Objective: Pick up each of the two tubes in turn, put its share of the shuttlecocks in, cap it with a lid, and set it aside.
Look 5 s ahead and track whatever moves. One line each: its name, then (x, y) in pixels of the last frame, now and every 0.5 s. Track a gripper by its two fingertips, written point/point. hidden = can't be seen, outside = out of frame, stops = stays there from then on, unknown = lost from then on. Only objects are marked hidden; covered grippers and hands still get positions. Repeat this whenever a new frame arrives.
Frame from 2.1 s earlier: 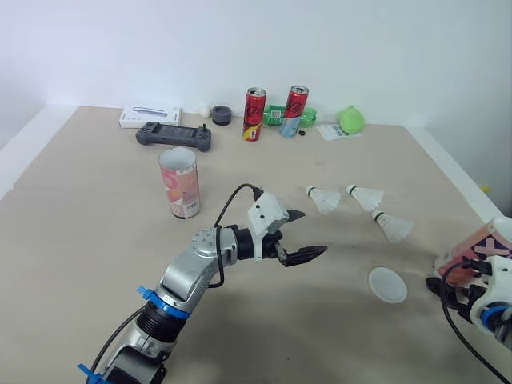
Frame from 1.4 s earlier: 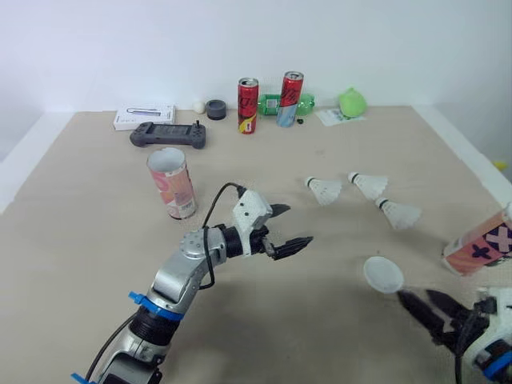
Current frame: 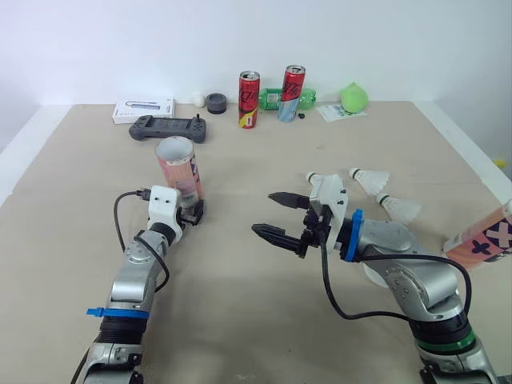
pink shuttlecock tube: (181, 173) (178, 171) (179, 165) (183, 159) (193, 162) (202, 164) (210, 165) (218, 166) (218, 167) stops
white shuttlecock: (323, 184) (321, 183) (320, 181) (310, 177) (267, 160) (240, 151) (234, 155) (229, 158) hidden hidden hidden
white shuttlecock: (398, 208) (396, 207) (394, 205) (393, 204) (393, 203) (392, 202) (392, 202) (391, 201) (390, 201) (390, 198) (403, 173)
white shuttlecock: (370, 180) (367, 179) (365, 177) (363, 174) stops
round white lid: (382, 270) (380, 268) hidden hidden hidden (377, 259) stops
left gripper: (173, 197)/(202, 200) (170, 191)/(199, 194) (164, 176)/(192, 185) (158, 159)/(184, 177) (166, 160)/(190, 180) (175, 162)/(197, 183) (185, 164)/(208, 185) (196, 167)/(219, 188) (197, 172)/(222, 191) (197, 173)/(221, 193) (196, 165)/(216, 187)
right gripper: (251, 227)/(268, 196) (253, 227)/(271, 196) (275, 211)/(298, 190) (296, 188)/(323, 180) (261, 174)/(276, 168) (261, 171)/(272, 167) (312, 185)/(332, 181) (363, 199)/(393, 196) (368, 204)/(404, 199) (378, 196)/(389, 194) (392, 179)/(399, 178)

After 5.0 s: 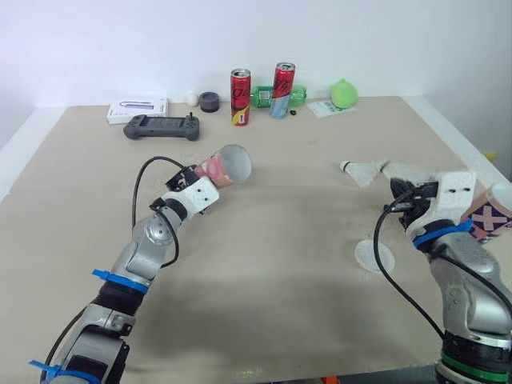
pink shuttlecock tube: (219, 170) (223, 172) (226, 173) (226, 174) (226, 173) (226, 172) (226, 172) (226, 171) (228, 172) (229, 170) (230, 166)
white shuttlecock: (403, 173) (303, 168) (242, 166) hidden hidden hidden hidden hidden hidden hidden hidden
white shuttlecock: (362, 173) (362, 173) (362, 173) (362, 173) (346, 172) (306, 169) (266, 166) (241, 166) hidden hidden hidden
left gripper: (196, 165)/(216, 187) (201, 166)/(220, 188) (203, 167)/(222, 189) (202, 168)/(222, 190) (202, 168)/(222, 190) (202, 167)/(222, 189) (202, 166)/(222, 188) (202, 166)/(222, 188) (204, 167)/(224, 190) (204, 166)/(224, 189) (214, 173)/(238, 189)
right gripper: (392, 179)/(399, 178) (290, 182)/(298, 174) (271, 173)/(291, 163) (334, 164)/(369, 157) (322, 173)/(348, 164) (289, 174)/(309, 157) (256, 175)/(269, 150) (250, 153)/(253, 146) (232, 171)/(234, 166) (235, 162)/(238, 157) (282, 166)/(288, 149)

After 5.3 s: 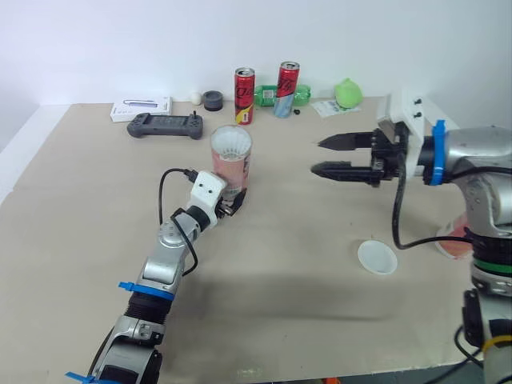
pink shuttlecock tube: (231, 163) (250, 188) (254, 198) stops
white shuttlecock: (231, 146) (248, 168) (254, 179) (254, 180) hidden hidden hidden hidden hidden hidden hidden
round white lid: (377, 257) (376, 256) (374, 255) (363, 249) (323, 218) (282, 187) (258, 167) (258, 168) (257, 175) stops
left gripper: (220, 178)/(246, 190) (244, 201)/(267, 217) (246, 210)/(267, 229) stops
right gripper: (310, 169)/(318, 144) (353, 241)/(366, 213) (364, 254)/(378, 235) (358, 238)/(363, 233) (316, 206)/(320, 200) (274, 174)/(277, 168) (248, 153)/(251, 146) (249, 154)/(250, 148) (249, 165)/(250, 152) (248, 177)/(246, 143) (246, 166)/(245, 138)

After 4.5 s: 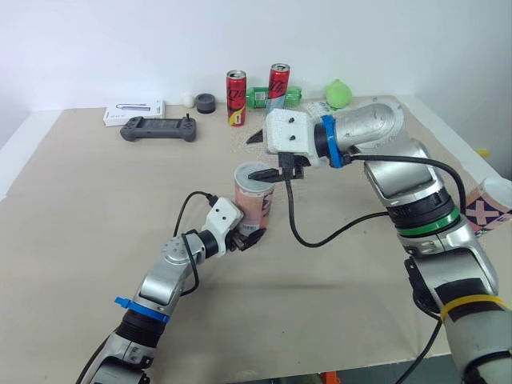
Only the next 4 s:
pink shuttlecock tube: (254, 199) (254, 199) (252, 201) (253, 202) (255, 202) (253, 202) (250, 199) (335, 164) (403, 166)
round white lid: (255, 177) (255, 177) (253, 180) (255, 180) (256, 180) (254, 180) (252, 178) (344, 142) (417, 142)
left gripper: (247, 210)/(266, 229) (247, 209)/(266, 228) (247, 210)/(266, 229) (241, 211)/(262, 235) (214, 211)/(233, 235) (227, 215)/(242, 241) (229, 217)/(244, 243) (233, 196)/(250, 221) (255, 198)/(274, 225)
right gripper: (248, 177)/(246, 143) (246, 166)/(245, 138) (246, 179)/(247, 170) (242, 172)/(244, 164) (279, 201)/(289, 176) (258, 232)/(272, 205) (241, 230)/(259, 210) (310, 191)/(336, 179) (372, 187)/(401, 181)

